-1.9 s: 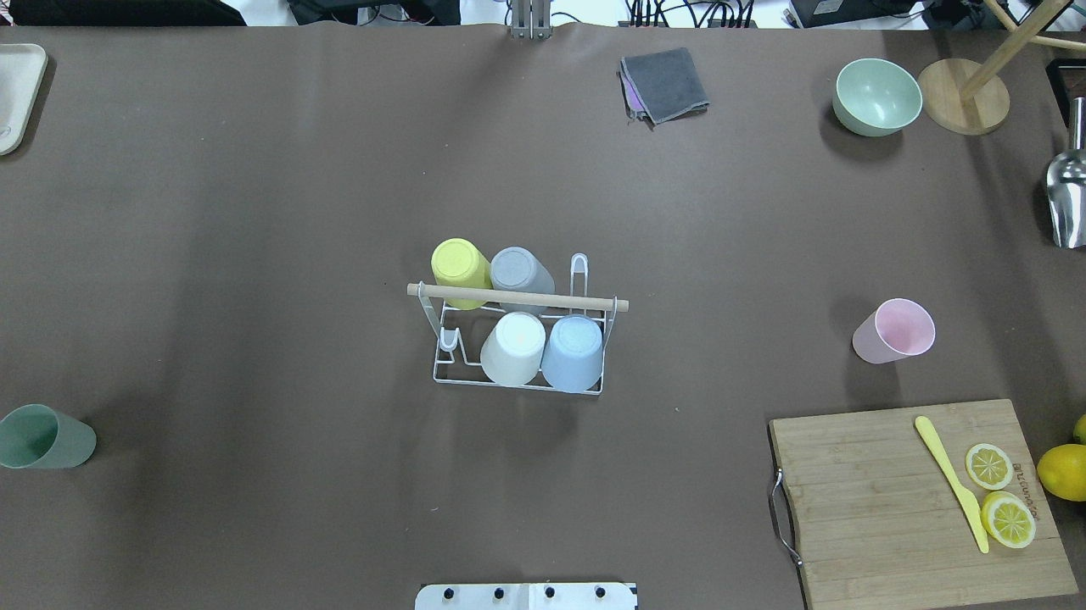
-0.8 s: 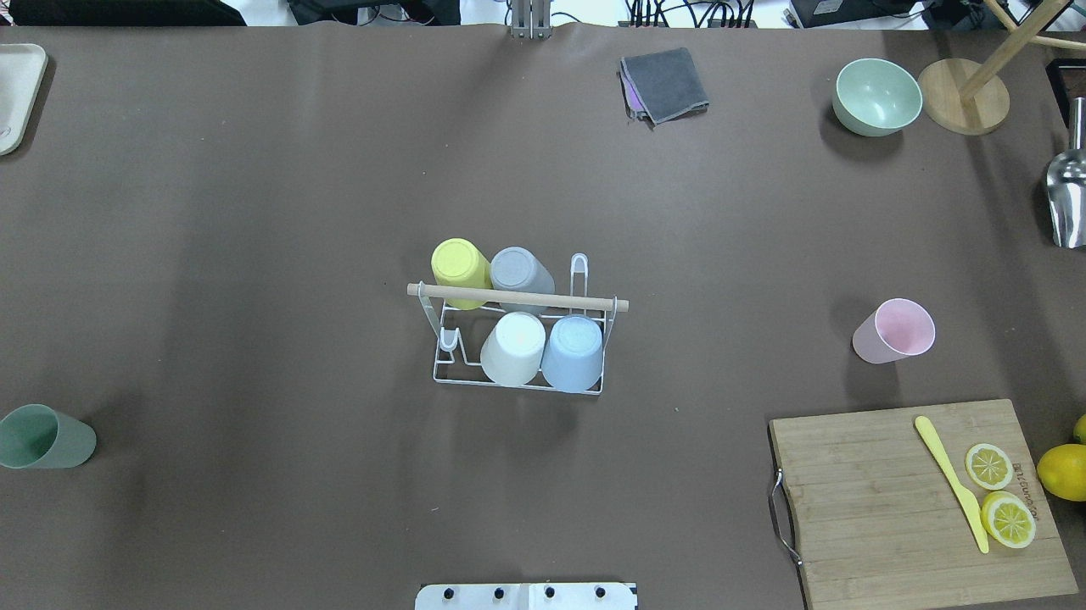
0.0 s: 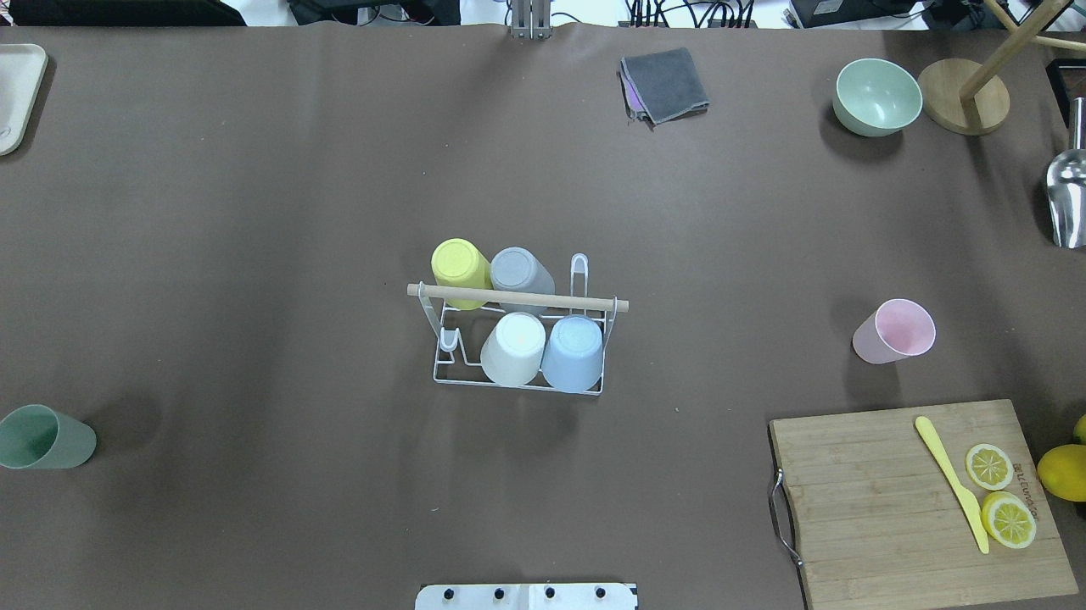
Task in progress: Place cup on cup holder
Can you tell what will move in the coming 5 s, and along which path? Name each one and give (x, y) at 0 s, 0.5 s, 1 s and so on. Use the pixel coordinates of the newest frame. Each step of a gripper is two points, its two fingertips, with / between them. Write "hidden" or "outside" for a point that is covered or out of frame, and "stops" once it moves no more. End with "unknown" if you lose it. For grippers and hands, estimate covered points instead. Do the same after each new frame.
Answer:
robot's left gripper: outside outside outside outside outside outside/(52, 65) (50, 130)/(130, 131) (70, 173)/(144, 185) (73, 253)/(141, 271) (63, 309)/(129, 328) (52, 342)/(118, 365)
robot's right gripper: outside (1024, 213)/outside (986, 198)/(1058, 205) (946, 190)/(1014, 195) (904, 218)/(971, 221) (861, 260)/(925, 261) (838, 286)/(900, 285) (843, 289)/(904, 288) (847, 303)/(908, 302) (845, 317)/(905, 314) (848, 328)/(907, 325)

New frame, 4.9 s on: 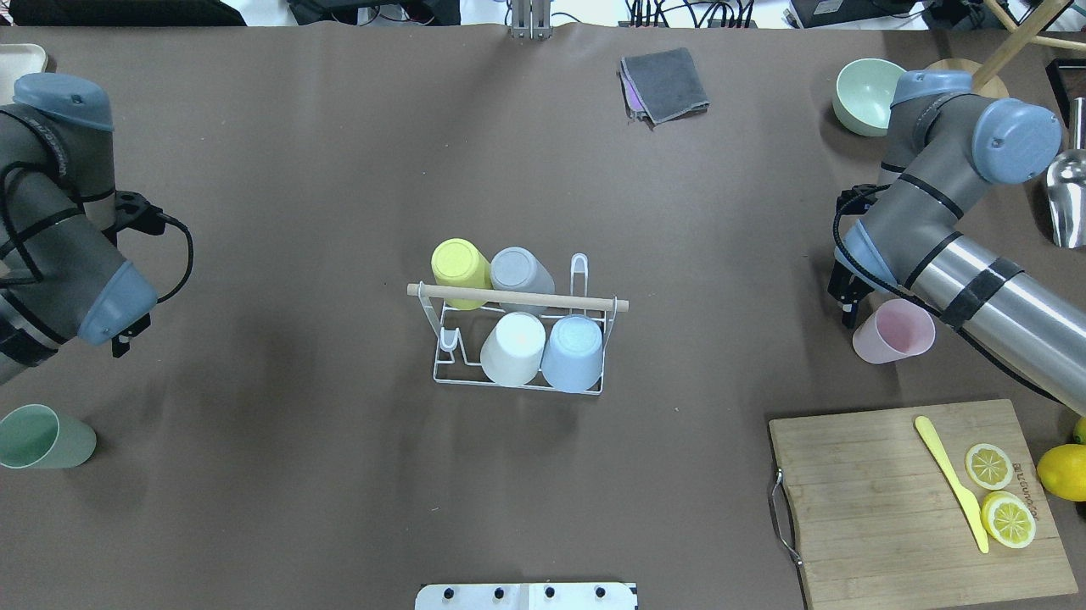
pink cup: (894, 330) (895, 330) (898, 331) (901, 334) (903, 321) (920, 285) (946, 223) (956, 183) (936, 188) stops
robot's left gripper: (53, 332)/(119, 354) (50, 364)/(114, 389) (32, 384)/(95, 413) (31, 393)/(92, 426) (32, 399)/(90, 432) (34, 406)/(91, 439) (32, 416)/(89, 450) (24, 429)/(79, 463) (25, 441)/(67, 467) (30, 419)/(74, 444) (46, 358)/(92, 379)
robot's right gripper: (847, 325)/(906, 322) (848, 335)/(907, 331) (855, 343)/(910, 340) (862, 348)/(908, 346) (863, 336)/(909, 335) (882, 284)/(927, 286) (911, 213)/(956, 217) (911, 180)/(950, 181) (892, 192)/(922, 190) (893, 193)/(913, 192) (891, 190)/(897, 191)

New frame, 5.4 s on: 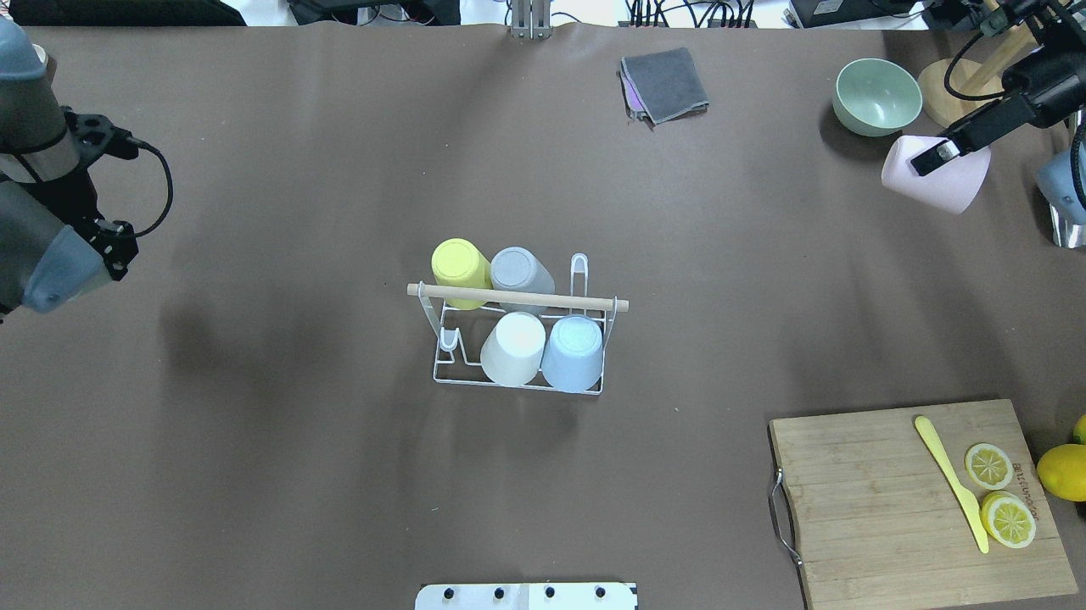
green cup: hidden hidden (81, 60) (118, 5) (206, 2) (329, 39) (399, 139) (411, 211) (415, 272) (420, 294) (422, 294)
pink cup: (935, 175) (916, 153) (893, 133) (860, 118) (809, 114) (791, 119) (763, 134) (746, 140) (729, 145) (698, 160) (659, 184)
robot's left gripper: (70, 263)/(118, 278) (71, 147)/(122, 154) (71, 39)/(123, 40) outside outside (319, 29)/(361, 20) (391, 127)/(437, 126) (390, 198)/(434, 198) (398, 254)/(443, 257) (403, 278)/(449, 280) (403, 275)/(449, 277)
robot's right gripper: (907, 169)/(896, 170) (911, 139)/(884, 140) (880, 130)/(838, 131) (849, 109)/(799, 111) (806, 107)/(751, 103) (796, 121)/(739, 103) (771, 139)/(717, 116) (752, 144)/(697, 120) (737, 152)/(683, 126) (708, 163)/(655, 136) (663, 201)/(611, 175)

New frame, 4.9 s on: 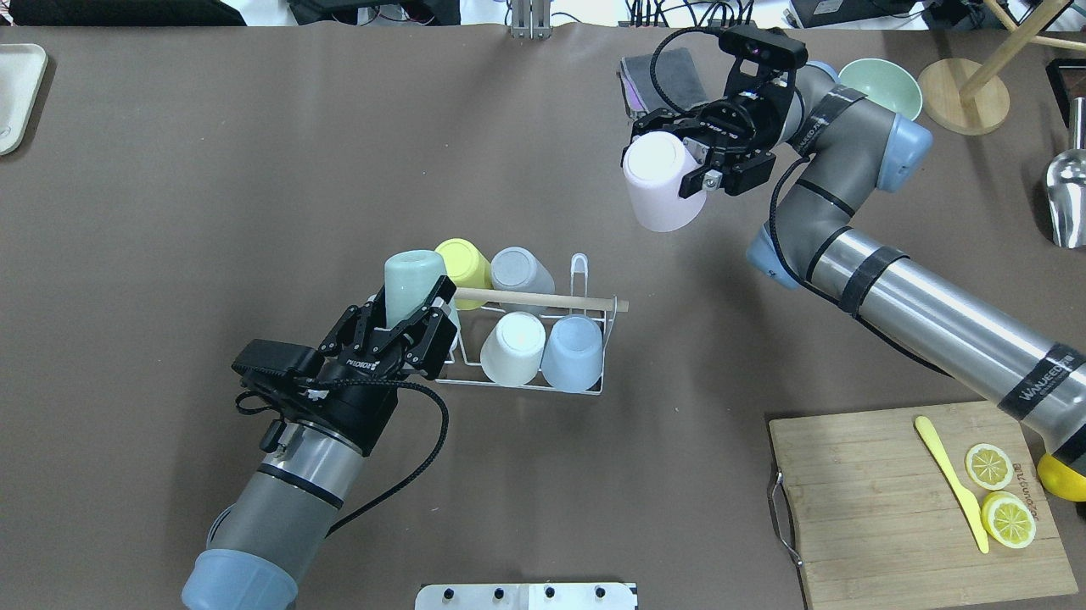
green cup: (421, 295) (425, 292) (428, 289) (426, 288) (450, 337) (451, 345) stops
pink cup: (663, 181) (647, 190) (631, 200) (631, 205) (624, 208) (611, 217) (597, 228) (587, 232) (587, 223) (587, 217) (583, 228)
robot's left gripper: (403, 277)/(448, 279) (405, 274)/(451, 275) (411, 274)/(457, 275) (409, 273)/(455, 274) (398, 270)/(449, 270) (388, 268)/(451, 267) (348, 164)/(411, 156) (306, 79)/(370, 72) (249, 61)/(312, 58) (167, 87)/(226, 89) (100, 124)/(156, 124)
robot's right gripper: (671, 190)/(619, 164) (647, 220)/(595, 192) (636, 215)/(586, 184) (640, 218)/(592, 183) (632, 225)/(585, 185) (627, 231)/(582, 190) (606, 252)/(560, 213) (591, 250)/(546, 211) (594, 236)/(549, 197) (594, 236)/(549, 197) (587, 251)/(543, 212)

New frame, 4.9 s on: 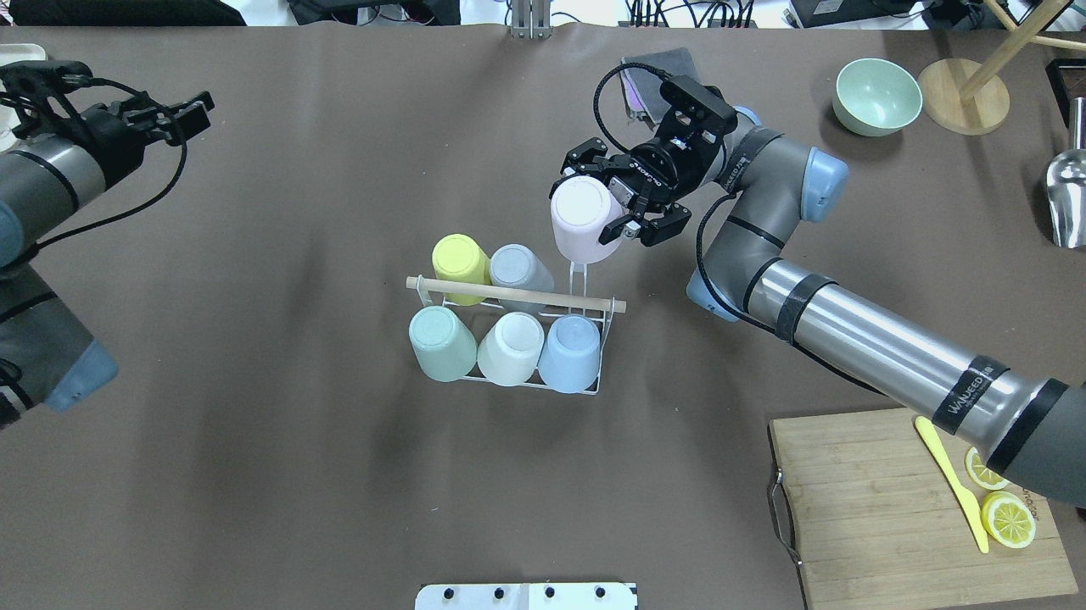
pink cup: (587, 219) (573, 248) (570, 251) (573, 248) (575, 246) (577, 246) (582, 273) stops
robot's left gripper: (115, 115)/(171, 116) (65, 149)/(120, 148) (12, 184)/(72, 186) outside outside outside outside outside outside outside outside
robot's right gripper: (591, 244)/(546, 205) (579, 267)/(535, 229) (577, 268)/(532, 230) (580, 254)/(535, 217) (585, 246)/(540, 208) (590, 246)/(537, 203) (604, 241)/(544, 192) (684, 213)/(623, 176) (760, 193)/(699, 171) (821, 189)/(770, 178) (904, 228)/(876, 220)

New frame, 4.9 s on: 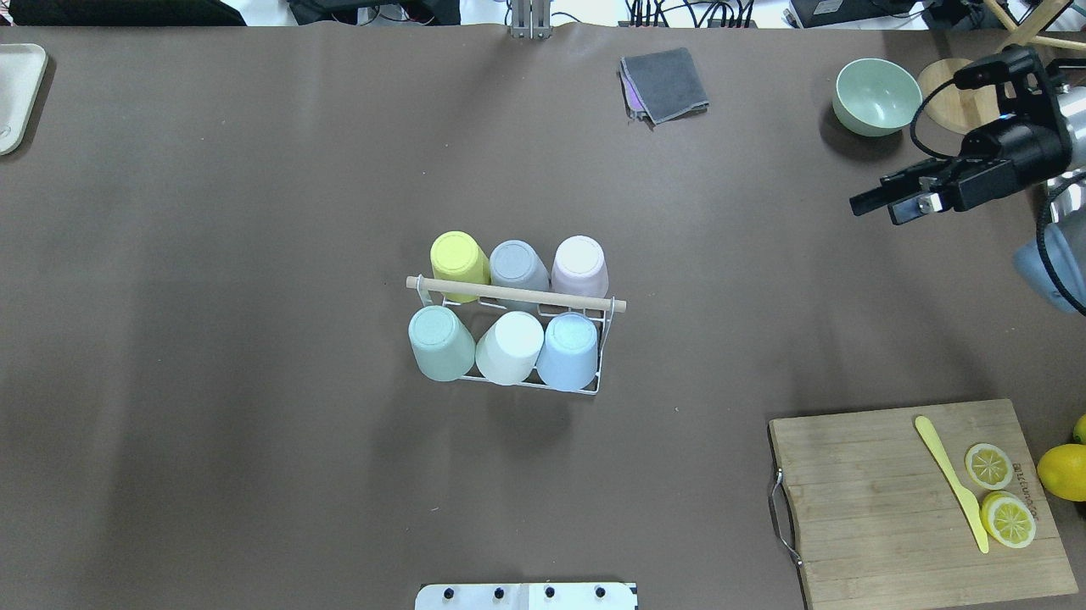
robot's right gripper: (879, 215)/(845, 206) (966, 260)/(953, 254) (1019, 306)/(1023, 309) (1061, 323)/(1084, 333) outside outside outside outside outside outside outside

